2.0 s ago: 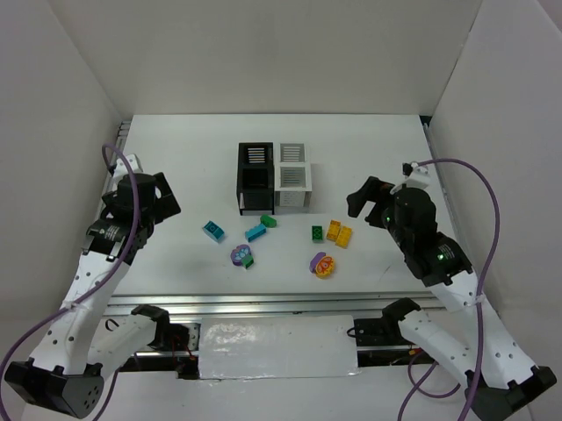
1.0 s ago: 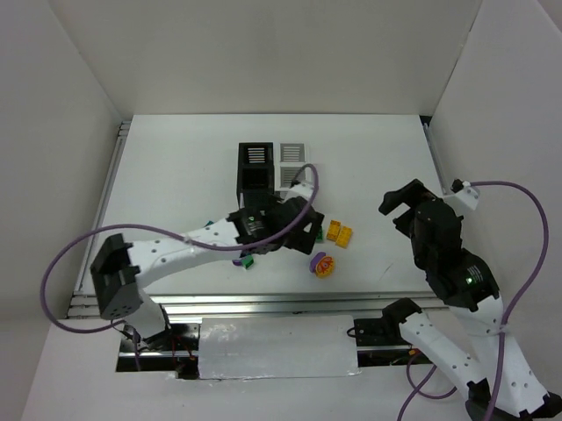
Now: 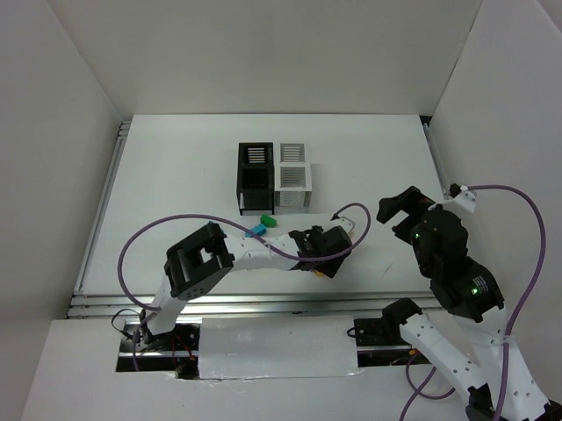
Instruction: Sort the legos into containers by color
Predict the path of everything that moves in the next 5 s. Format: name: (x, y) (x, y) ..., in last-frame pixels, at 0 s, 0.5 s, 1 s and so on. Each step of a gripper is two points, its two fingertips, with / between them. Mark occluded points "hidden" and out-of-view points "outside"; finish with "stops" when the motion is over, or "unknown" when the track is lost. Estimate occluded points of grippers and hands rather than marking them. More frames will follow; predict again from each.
purple curved lego: hidden hidden hidden hidden hidden (285, 234) (287, 241) (286, 244) (287, 242) (279, 216) (273, 182)
rounded yellow lego with orange print: (322, 268) (310, 260) (307, 255) (298, 255) (295, 254) (289, 245) (292, 251) (293, 253) (294, 252) (293, 249) (298, 242)
robot's left gripper: (313, 256)/(332, 268) (304, 248)/(318, 267) (304, 242)/(315, 264) (302, 238)/(313, 261) (294, 231)/(312, 260) (259, 186)/(286, 206) (279, 224)/(290, 240) (285, 235)/(290, 249) (290, 241)/(293, 249) (280, 213)/(284, 221) (259, 155)/(270, 158)
robot's right gripper: (382, 199)/(410, 216) (354, 200)/(380, 210) (302, 240)/(320, 239) (299, 255)/(310, 253) (293, 251)/(299, 250) (290, 244)/(294, 240) (293, 255)/(292, 247) (294, 254)/(293, 246) (295, 254)/(294, 246) (295, 253)/(294, 244) (298, 236)/(300, 228)

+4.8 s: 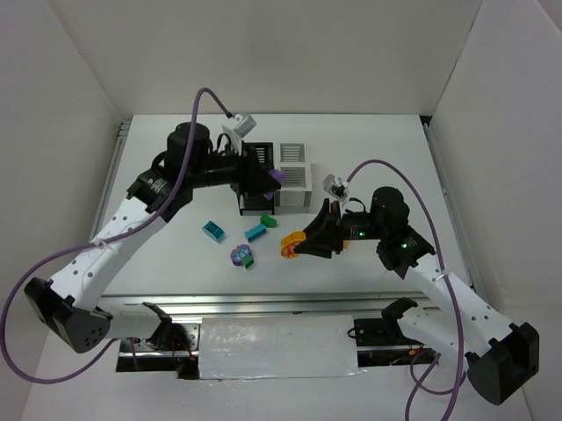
rounded yellow lego with orange print: (293, 245) (304, 238) (311, 235) (312, 237) (313, 234) (305, 182) hidden (292, 158) stops
robot's left gripper: (272, 179)/(280, 184) (252, 142)/(264, 143) (249, 138)/(260, 138) (248, 141)/(262, 142) (240, 144)/(264, 146) (203, 136)/(231, 123) (173, 193)/(205, 186) (171, 218)/(203, 215) (167, 217)/(200, 214) (160, 220)/(193, 213) (162, 220)/(195, 214)
robot's right gripper: (294, 247)/(295, 239) (306, 229)/(310, 222) (310, 237)/(315, 232) (311, 239)/(316, 234) (310, 238)/(316, 233) (306, 190)/(315, 191) (295, 142)/(305, 144) (290, 145)/(304, 147) (295, 152)/(321, 155) (341, 215)/(364, 226) (342, 232)/(361, 241)

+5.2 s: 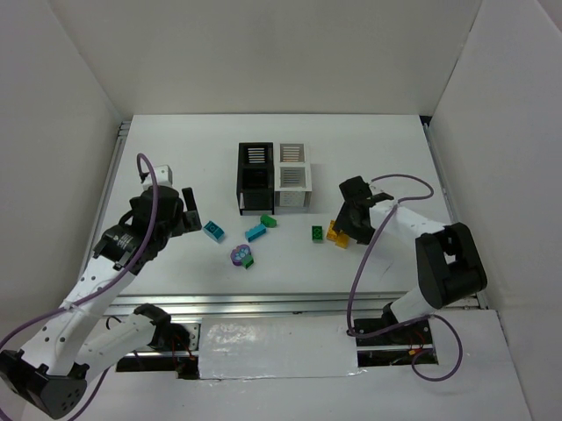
yellow lego brick: (344, 236) (343, 237) (346, 239) (346, 238) (345, 230) (309, 147) (290, 130) hidden hidden hidden (295, 161)
robot's right gripper: (340, 233)/(358, 241) (339, 231)/(352, 237) (342, 236)/(352, 240) (342, 238)/(352, 241) (342, 232)/(352, 236) (304, 131)/(314, 133) (288, 132)/(297, 133) (286, 140)/(295, 140) (288, 147)/(298, 147) (284, 151)/(301, 152) (313, 154)/(335, 163)

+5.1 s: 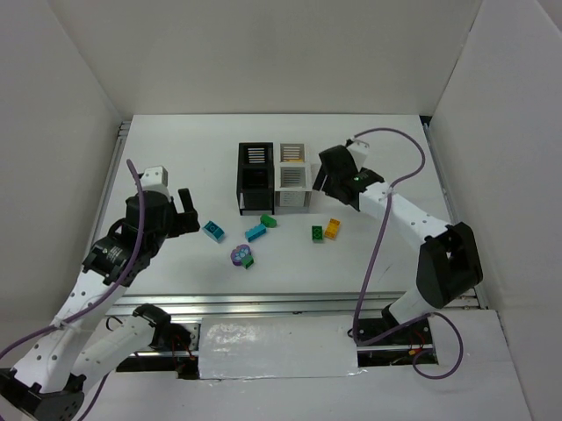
yellow lego brick: (332, 229) (332, 229) (333, 229) (338, 226) (337, 195) (321, 146) hidden hidden (291, 156) stops
robot's left gripper: (163, 216)/(195, 212) (161, 217)/(194, 212) (161, 217)/(194, 212) (161, 217)/(194, 212) (162, 217)/(194, 212) (160, 216)/(193, 211) (163, 216)/(196, 212) (164, 216)/(196, 211) (164, 216)/(196, 211) (176, 220)/(207, 216) (221, 240)/(249, 243)
robot's right gripper: (322, 184)/(344, 192) (326, 214)/(345, 221) (330, 225)/(344, 230) (334, 228)/(344, 231) (335, 191)/(345, 195) (304, 131)/(314, 135) (291, 139)/(301, 141) (288, 140)/(303, 144) (291, 148)/(307, 152) (290, 172)/(313, 175) (294, 206)/(317, 207)

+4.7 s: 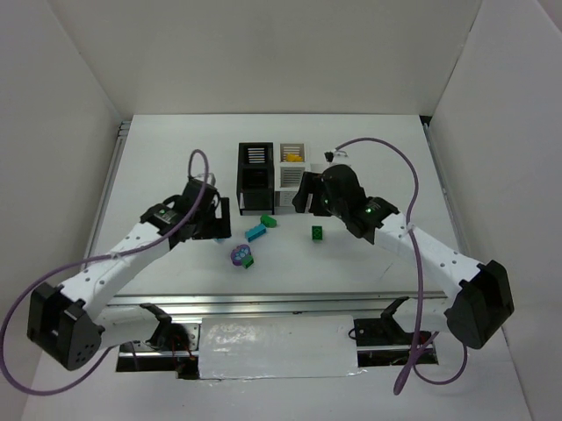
rounded purple lego with flower print: (241, 254) (241, 254) (241, 254) hidden hidden (263, 235) (264, 238) (267, 238) (270, 240) stops
small green lego brick: (248, 261) (248, 261) (248, 261) hidden hidden hidden hidden hidden (276, 251) stops
robot's left gripper: (198, 231)/(228, 230) (228, 242)/(256, 247) (230, 250)/(257, 256) (232, 258)/(254, 263) (239, 243)/(260, 250) (260, 233)/(277, 248) (263, 237)/(279, 255) (268, 234)/(283, 253) (268, 236)/(282, 256) (270, 239)/(284, 260) (269, 240)/(282, 261)
robot's right gripper: (294, 200)/(317, 202) (295, 209)/(317, 209) (295, 211)/(317, 210) (295, 211)/(317, 211) (286, 221)/(305, 219) (269, 235)/(286, 235) (268, 246)/(277, 245) (270, 243)/(285, 239) (275, 235)/(288, 228) (268, 238)/(285, 232) (266, 245)/(277, 240)

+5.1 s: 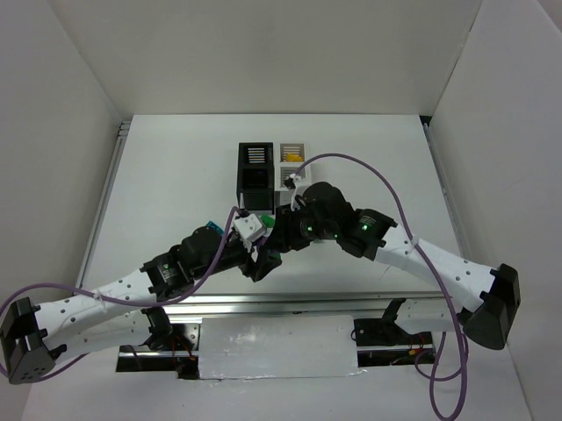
rounded purple lego with flower print: (266, 244) (263, 243) (271, 247) (279, 244) (284, 247) (279, 239) (285, 235) (284, 216) (272, 169) (263, 132) hidden
small green lego brick: (272, 255) hidden (279, 258) (286, 259) (289, 263) (285, 255) (290, 251) hidden hidden (303, 212) (320, 212)
robot's left gripper: (268, 240)/(282, 261) (264, 235)/(283, 259) (257, 215)/(278, 238) (266, 232)/(282, 258) (282, 246)/(289, 259) (278, 239)/(283, 252) (283, 234)/(288, 247) (284, 231)/(289, 242) (258, 177)/(266, 183) (253, 136)/(265, 137) (250, 127)/(262, 127)
robot's right gripper: (266, 245)/(275, 242) (259, 248)/(267, 244) (276, 240)/(280, 235) (285, 247)/(282, 237) (287, 251)/(284, 240) (290, 257)/(280, 232) (290, 258)/(280, 236) (285, 250)/(281, 241) (282, 251)/(280, 243) (298, 215)/(304, 210) (320, 211)/(328, 208)

